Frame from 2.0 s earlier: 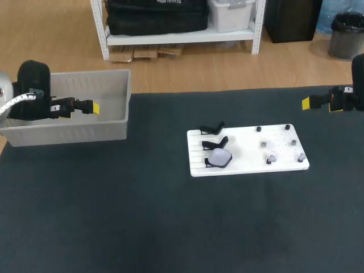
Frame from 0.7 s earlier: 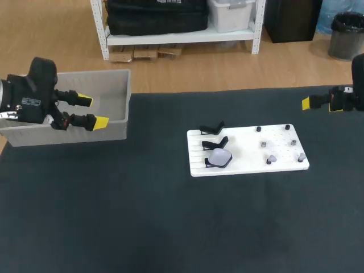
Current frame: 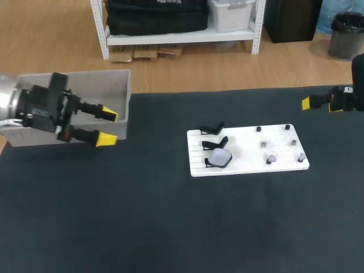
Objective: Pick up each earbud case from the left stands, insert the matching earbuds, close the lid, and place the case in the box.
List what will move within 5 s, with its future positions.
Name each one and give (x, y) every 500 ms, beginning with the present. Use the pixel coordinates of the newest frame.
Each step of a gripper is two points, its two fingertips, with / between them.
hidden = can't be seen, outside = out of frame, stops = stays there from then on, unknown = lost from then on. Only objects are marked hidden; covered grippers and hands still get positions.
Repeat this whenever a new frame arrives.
lavender earbud case: (220, 157) (220, 157) (220, 157) (220, 157) (220, 157) (220, 157) (220, 157) (220, 157) (220, 156) (220, 155) (220, 147)
robot's left gripper: (116, 118)/(114, 139) (152, 126)/(156, 154) (165, 130)/(173, 158) (177, 141)/(186, 169) (194, 148)/(202, 169) (203, 148)/(208, 165) (209, 148)/(214, 165) (215, 150)/(219, 166) (216, 153)/(219, 165) (218, 156)/(220, 162) (217, 147)/(219, 153)

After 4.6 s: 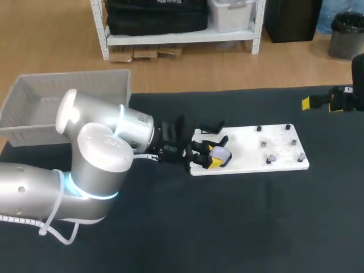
lavender earbud case: (220, 155) (221, 146) (222, 136) (229, 130) (235, 127) (239, 127) (238, 128) (231, 125) (225, 118) (224, 117) (222, 116)
robot's left gripper: (218, 156)/(220, 162) (217, 144)/(218, 150) (222, 137)/(224, 144) (228, 130)/(230, 137) (234, 128)/(237, 135) (238, 128)/(240, 135) (238, 132)/(240, 140) (231, 127)/(233, 134) (226, 119)/(227, 127) (222, 118)/(224, 125) (222, 118)/(224, 125)
robot's right gripper: (306, 107)/(331, 109) (306, 107)/(331, 109) (296, 109)/(321, 110) (268, 131)/(294, 127) (254, 137)/(280, 132) (250, 136)/(275, 131) (249, 129)/(274, 124) (267, 133)/(292, 125) (282, 151)/(308, 140) (287, 155)/(316, 140) (285, 156)/(315, 141)

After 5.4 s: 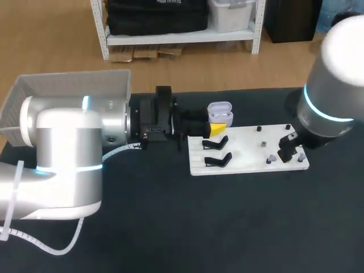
lavender earbud: (302, 156) (302, 156) (302, 156) (302, 156) (302, 156) (303, 155) (306, 149) (305, 140) (295, 134) (274, 122) (262, 116)
robot's right gripper: (290, 159)/(323, 143) (297, 168)/(317, 157) (293, 165)/(312, 156) (297, 163)/(312, 156) (299, 163)/(311, 157) (302, 161)/(307, 158) (304, 151)/(310, 149) (307, 143)/(313, 140) (297, 138)/(304, 136) (275, 128)/(283, 128) (260, 120)/(268, 121)

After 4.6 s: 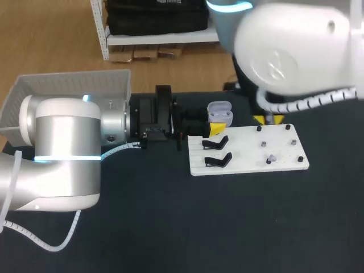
lavender earbud: (269, 118) (260, 115) (247, 110) (233, 105) (221, 103) (221, 110) (224, 111) (224, 113) stops
robot's right gripper: (268, 123)/(276, 123) (260, 121)/(269, 122) (240, 109)/(248, 112) (232, 109)/(238, 112) (223, 107)/(229, 110) (222, 110)/(228, 113) (226, 111)/(233, 113) (225, 113)/(232, 115) (226, 117)/(232, 119) (220, 113)/(232, 117) (212, 108)/(248, 115)

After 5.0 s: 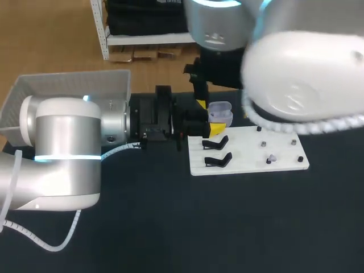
robot's right gripper: (212, 108)/(248, 115) (236, 110)/(282, 123) (243, 122)/(289, 134) (259, 152)/(298, 163) (262, 162)/(280, 167) (260, 161)/(277, 167) (265, 163)/(281, 168) (267, 161)/(281, 165) (268, 161)/(278, 164) (268, 163)/(275, 164) (269, 163)/(275, 164)

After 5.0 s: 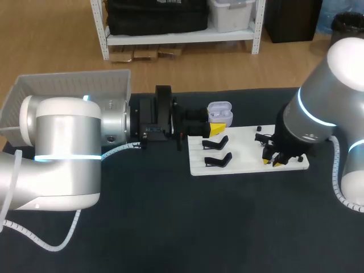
lavender earbud: (272, 159) (272, 155) (277, 150) (279, 134) (247, 115) (238, 116) (229, 116) (221, 116) (219, 115) stops
robot's right gripper: (269, 163)/(275, 164) (269, 159)/(275, 161) (273, 155)/(279, 156) (273, 140)/(281, 140) (241, 119)/(249, 118) (219, 105)/(226, 103) (217, 114)/(223, 111) (218, 117)/(224, 114) (215, 115)/(221, 112) stops

